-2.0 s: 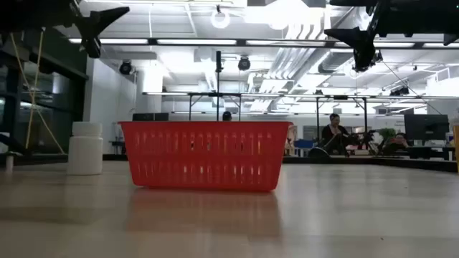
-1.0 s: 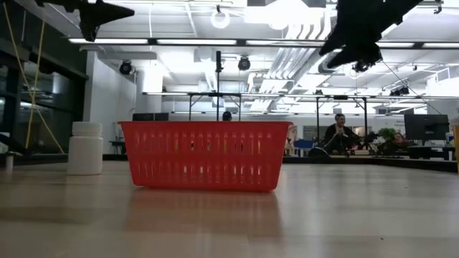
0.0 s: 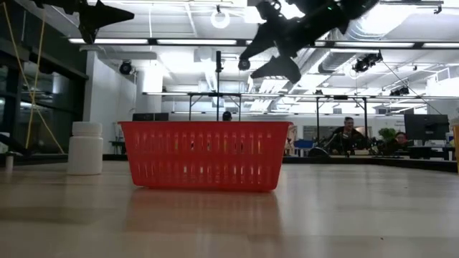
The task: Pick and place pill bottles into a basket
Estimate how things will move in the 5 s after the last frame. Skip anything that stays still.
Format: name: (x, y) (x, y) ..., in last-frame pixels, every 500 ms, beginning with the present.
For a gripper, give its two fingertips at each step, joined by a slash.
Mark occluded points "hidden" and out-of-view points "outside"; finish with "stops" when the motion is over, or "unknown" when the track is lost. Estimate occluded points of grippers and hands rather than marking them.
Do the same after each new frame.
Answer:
robot's right gripper: (239, 63)/(249, 78) (235, 97)/(252, 106) (239, 99)/(257, 106) (238, 112)/(255, 119) (248, 126)/(263, 130) (247, 138)/(262, 140) (251, 148)/(265, 149) (255, 151)/(267, 151) stops

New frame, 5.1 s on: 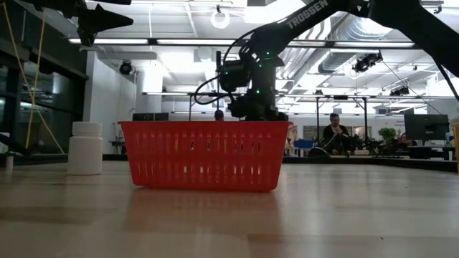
amber pill bottle: hidden hidden hidden hidden (242, 89) (245, 52) (232, 29) (231, 41) (231, 56) (230, 67) (223, 86)
robot's right gripper: (258, 153)/(267, 153) (259, 153)/(267, 153) (269, 153)/(277, 153) (268, 141)/(275, 142) (239, 85)/(246, 90) (241, 46)/(247, 58) (228, 20)/(236, 38) (227, 34)/(235, 51) (232, 49)/(238, 63) (230, 69)/(234, 80) (224, 87)/(227, 94)

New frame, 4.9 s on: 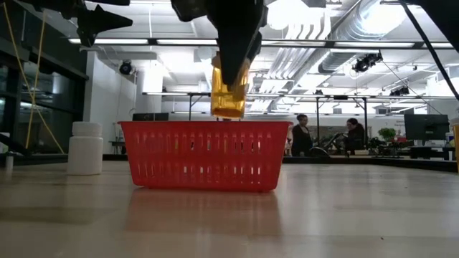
red plastic basket: (206, 155) (206, 155) (206, 155) (206, 155) (206, 155) (206, 155) (205, 155) (205, 155) (208, 155) (215, 155) (216, 155)
amber pill bottle: (229, 85) (198, 90) (227, 100) (208, 87) (186, 113) (192, 137) (190, 140) (196, 147) (201, 151) (210, 149) (211, 149)
robot's right gripper: (229, 83)/(231, 91) (191, 85)/(199, 94) (224, 91)/(226, 97) (204, 84)/(206, 92) (182, 111)/(186, 117) (189, 135)/(192, 140) (187, 136)/(190, 139) (191, 137)/(195, 140) (208, 138)/(209, 141) (222, 139)/(221, 142) (227, 129)/(227, 138)

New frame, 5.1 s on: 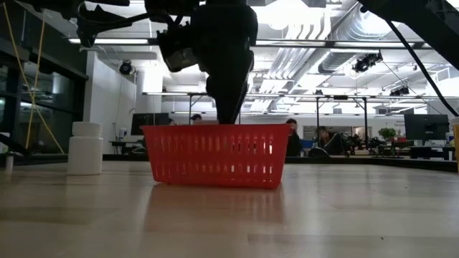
robot's right gripper: (226, 125)/(227, 134) (244, 93)/(247, 101) outside outside outside outside outside outside/(381, 22) (417, 20)/(434, 43) outside outside

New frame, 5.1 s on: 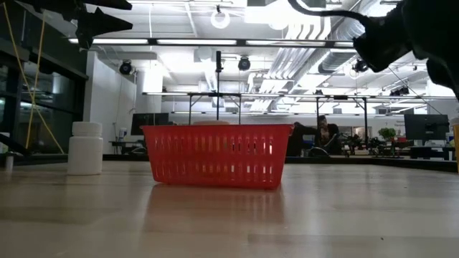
amber pill bottle: (458, 152) (458, 152) (458, 152) (458, 152) (458, 152) (458, 152) (448, 142) (383, 97) (290, 58) (264, 81) (262, 109)
robot's right gripper: outside outside outside outside outside outside outside (373, 92)/(383, 105) (273, 52)/(284, 70) (257, 82)/(266, 93) (256, 113)/(265, 120)

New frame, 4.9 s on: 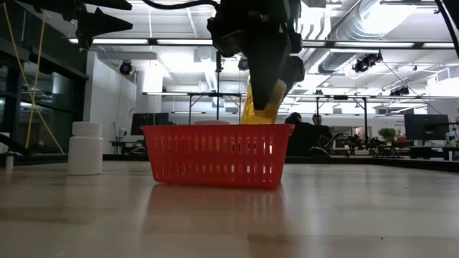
amber pill bottle: (263, 107) (260, 118) (261, 130) (259, 137) (259, 143) (260, 150) stops
robot's right gripper: (258, 109)/(267, 117) (257, 125)/(266, 131) (257, 124)/(267, 132) (253, 126)/(265, 132) (252, 126)/(265, 132) (210, 62)/(227, 76) outside outside outside/(223, 21) (226, 58)/(232, 76) (211, 94)/(217, 105)

